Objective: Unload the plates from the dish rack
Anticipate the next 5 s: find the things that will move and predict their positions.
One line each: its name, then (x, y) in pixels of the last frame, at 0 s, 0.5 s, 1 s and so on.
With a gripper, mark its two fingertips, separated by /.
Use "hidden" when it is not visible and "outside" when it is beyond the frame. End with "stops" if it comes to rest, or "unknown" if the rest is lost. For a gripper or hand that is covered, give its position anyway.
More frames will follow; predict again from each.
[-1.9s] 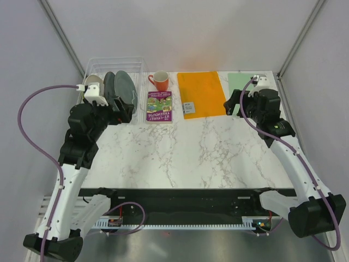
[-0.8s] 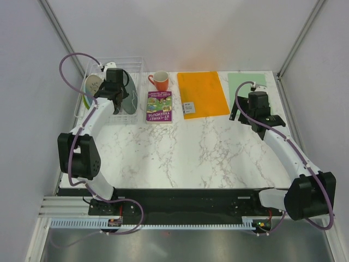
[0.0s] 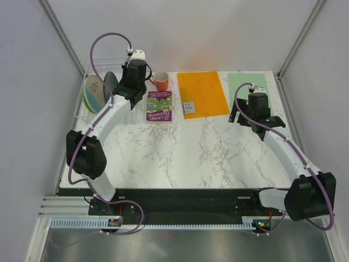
grey-green plate: hidden (159, 90) (179, 130) (187, 130) (197, 130) (208, 130) (215, 147) (206, 151) stops
robot's left gripper: (125, 77)/(125, 77) (129, 81)/(129, 81) (163, 129)/(163, 129) (171, 128)/(171, 128) (173, 132)/(173, 132) (165, 138)/(172, 134) (136, 135)/(149, 133) (128, 137)/(143, 133) (121, 135)/(138, 131) (105, 108)/(124, 102) (95, 93)/(111, 87)
robot's right gripper: (231, 116)/(248, 120) (226, 112)/(243, 114) (216, 119)/(228, 122) (211, 129)/(221, 132) (208, 132)/(209, 133) (224, 132)/(224, 132) (229, 148)/(229, 148) (221, 152)/(223, 153) (218, 148)/(228, 153) (237, 128)/(252, 134) (233, 136)/(247, 141)

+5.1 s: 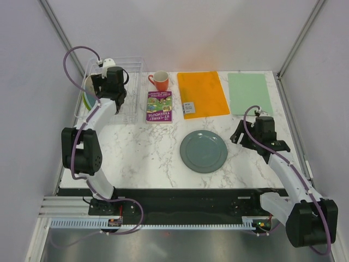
grey-green plate: (203, 151) (203, 151) (203, 151) (203, 151) (203, 151) (203, 151) (203, 151) (203, 151) (203, 151) (198, 151) (195, 152)
dark teal glossy plate: (114, 93) (117, 91) hidden (119, 77) (158, 124) (171, 130) (173, 134) (195, 138) (207, 144) (203, 149) (199, 151)
robot's left gripper: (97, 89)/(112, 85) (107, 87)/(107, 87) (103, 80)/(103, 80) (105, 76)/(105, 76) (151, 132)/(151, 132) (156, 125)/(156, 125) (159, 132)/(159, 132) (152, 137)/(162, 133) (133, 136)/(148, 133) (131, 138)/(146, 135) (131, 140)/(146, 136)
robot's right gripper: (231, 137)/(246, 142) (231, 138)/(245, 142) (230, 138)/(244, 142) (224, 131)/(236, 134) (205, 128)/(214, 128) (192, 136)/(200, 136) (191, 137)/(191, 137) (208, 139)/(208, 139) (225, 146)/(225, 146) (216, 152)/(218, 152) (216, 154)/(216, 154)

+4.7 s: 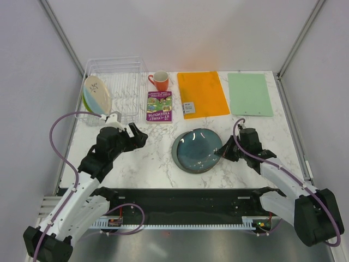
cream and blue plate: (98, 95) (98, 95) (98, 95) (98, 95) (98, 95) (98, 95) (98, 95) (98, 94) (96, 91) (108, 90) (145, 111)
robot's left gripper: (131, 138)/(146, 135) (132, 140)/(147, 137) (132, 141)/(147, 138) (128, 139)/(144, 135) (99, 101)/(119, 97) (83, 97)/(101, 92) (82, 99)/(89, 96) (89, 94)/(89, 94) (87, 94)/(87, 94) (87, 89)/(87, 89) (132, 122)/(132, 122)
robot's right gripper: (216, 153)/(216, 153) (214, 155)/(214, 155) (206, 153)/(213, 157) (212, 142)/(226, 147) (217, 145)/(233, 148) (214, 148)/(230, 151) (211, 147)/(226, 150) (211, 146)/(225, 149) (210, 146)/(225, 148) (211, 143)/(225, 145) (205, 130)/(217, 131)

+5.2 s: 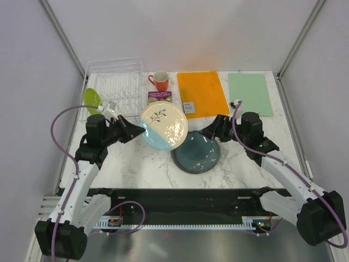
cream and blue plate: (163, 126) (176, 138) (179, 138) (186, 143) (196, 145) (196, 148) (198, 152) (198, 152) (196, 151) stops
robot's left gripper: (143, 129)/(143, 129) (156, 139)/(156, 139) (159, 139)/(159, 139) (149, 142)/(159, 138) (135, 138)/(148, 135) (132, 139)/(146, 136) (132, 140)/(146, 137) (130, 140)/(145, 137) (129, 140)/(144, 136) (116, 125)/(135, 120) (78, 104)/(96, 95)
robot's right gripper: (200, 132)/(210, 132) (195, 133)/(203, 133) (195, 137)/(196, 137) (204, 140)/(204, 140) (215, 144)/(215, 144) (209, 146)/(211, 147) (208, 152)/(219, 155) (210, 148)/(222, 150) (207, 148)/(219, 151) (205, 148)/(217, 151) (211, 140)/(225, 141)

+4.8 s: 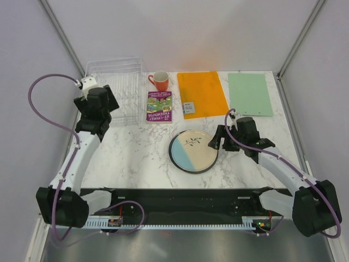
small lime green plate: hidden hidden hidden (95, 102) (97, 101) (110, 97) (137, 112) (160, 132) (170, 139) (176, 142) (191, 145)
robot's left gripper: (90, 109)/(109, 101) (78, 103)/(94, 95) (83, 101)/(97, 94) (89, 102)/(92, 101) (89, 102)/(90, 102) (77, 80)/(77, 80) (129, 114)/(130, 114) (156, 135)/(156, 135) (162, 140)/(162, 140) (164, 144)/(167, 143) (132, 145)/(147, 141)
robot's right gripper: (209, 144)/(222, 146) (212, 141)/(226, 142) (215, 139)/(229, 141) (215, 139)/(229, 141) (215, 139)/(228, 141) (216, 136)/(230, 137) (212, 132)/(224, 133) (196, 138)/(204, 138) (187, 139)/(194, 139) (185, 140)/(185, 140) (201, 144)/(201, 144)

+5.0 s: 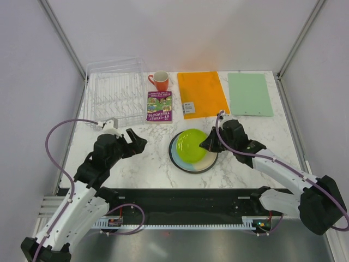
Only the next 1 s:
robot's left gripper: (130, 145)/(145, 140) (121, 145)/(137, 140) (120, 146)/(137, 140)
robot's right gripper: (202, 145)/(202, 145) (201, 149)/(209, 150) (208, 142)/(225, 143)

